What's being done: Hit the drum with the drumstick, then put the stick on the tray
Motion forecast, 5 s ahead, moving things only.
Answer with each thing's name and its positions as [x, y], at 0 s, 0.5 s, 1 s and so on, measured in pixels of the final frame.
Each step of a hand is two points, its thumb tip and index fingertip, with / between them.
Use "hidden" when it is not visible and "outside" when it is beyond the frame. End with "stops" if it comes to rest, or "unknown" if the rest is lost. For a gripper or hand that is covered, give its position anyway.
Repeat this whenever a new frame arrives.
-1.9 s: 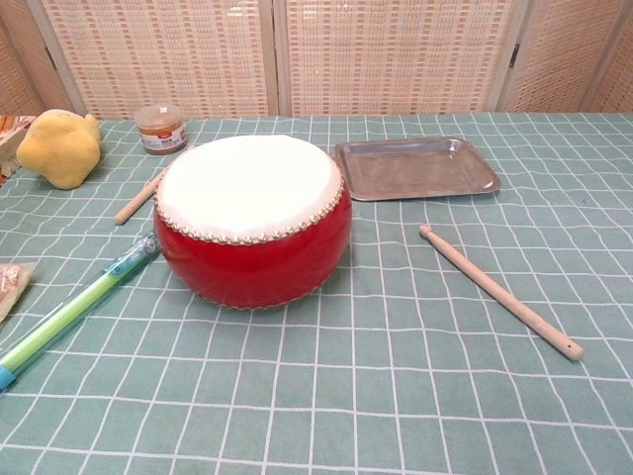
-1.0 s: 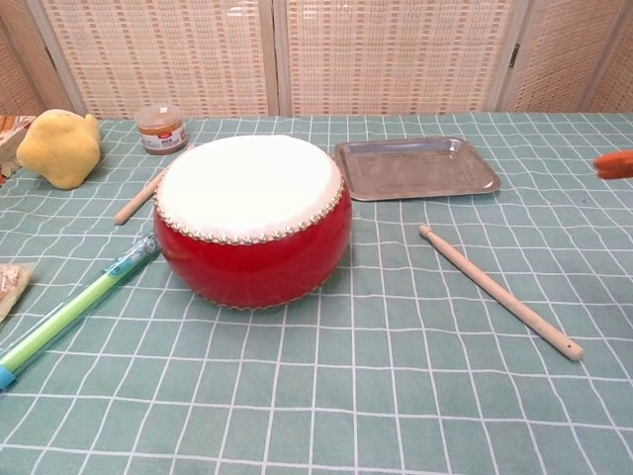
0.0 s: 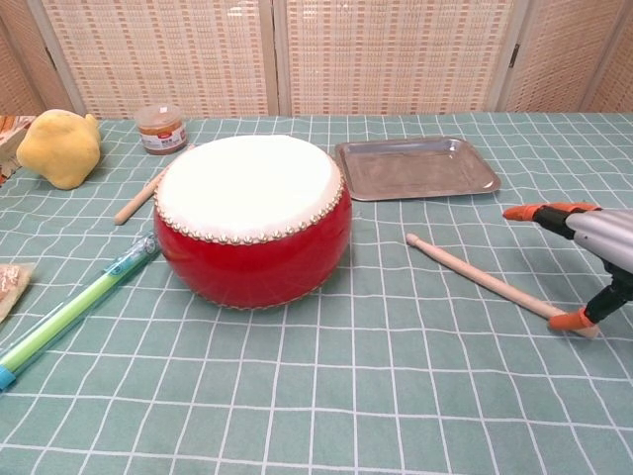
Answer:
wooden drumstick: [502, 287] [507, 269] [507, 265] [506, 267] [500, 240] [512, 188] [514, 182] [523, 183] [545, 186] [543, 189] [526, 201]
robot hand with orange fingertips: [549, 323]/[503, 215] [516, 290]/[486, 226] [469, 269]/[458, 242] [459, 270]/[455, 253] [464, 239]/[461, 221] [504, 162]/[504, 147] [514, 145]/[503, 136] [528, 146]/[508, 136] [534, 178]/[515, 170] [524, 211]/[510, 210] [504, 241]/[509, 234]

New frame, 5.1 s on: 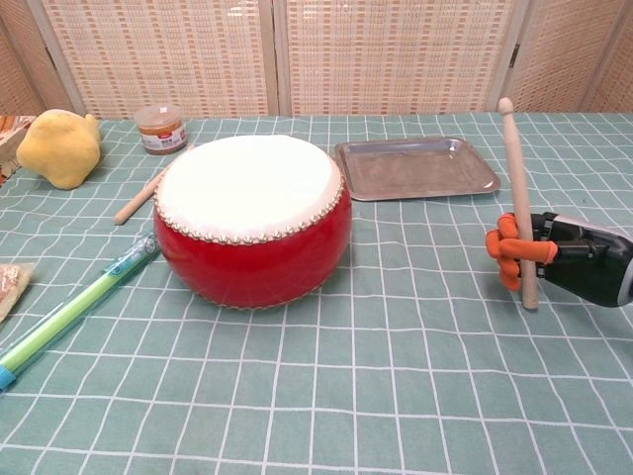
wooden drumstick: [521, 204] [533, 216] [513, 175] [436, 139] [328, 134] [315, 94] [354, 132] [331, 92] [337, 100] [355, 133] [343, 114]
robot hand with orange fingertips: [500, 246]/[508, 237] [479, 237]/[535, 238] [474, 202]/[527, 202] [423, 176]/[466, 164] [338, 161]/[360, 147] [327, 123]/[352, 109] [368, 151]/[390, 142] [342, 121]/[372, 108] [349, 128]/[376, 115] [368, 155]/[392, 144] [355, 140]/[382, 129]

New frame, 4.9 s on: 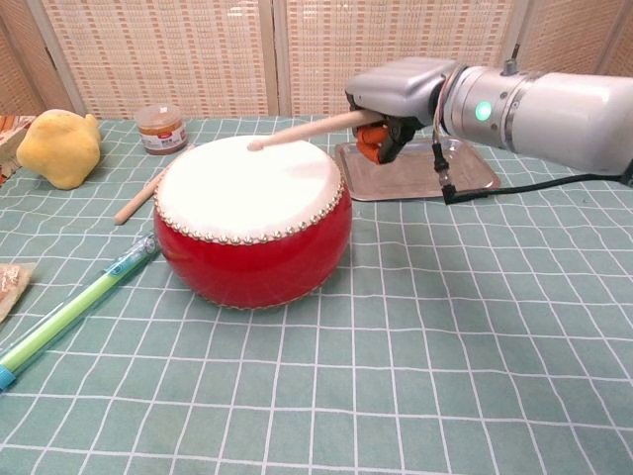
wooden drumstick: [346, 120] [331, 93] [353, 137] [350, 133] [364, 104] [412, 105] [411, 142] [398, 175] [392, 166] [385, 162] [381, 159]
robot hand with orange fingertips: [358, 144]/[384, 134] [343, 122]/[375, 109] [364, 156]/[390, 146] [362, 156]/[389, 145] [376, 129]/[405, 119] [423, 130]/[448, 121] [429, 156]/[435, 147] [431, 168]/[420, 145] [436, 163]/[421, 107] [539, 136]/[515, 58] [600, 120]/[572, 29]

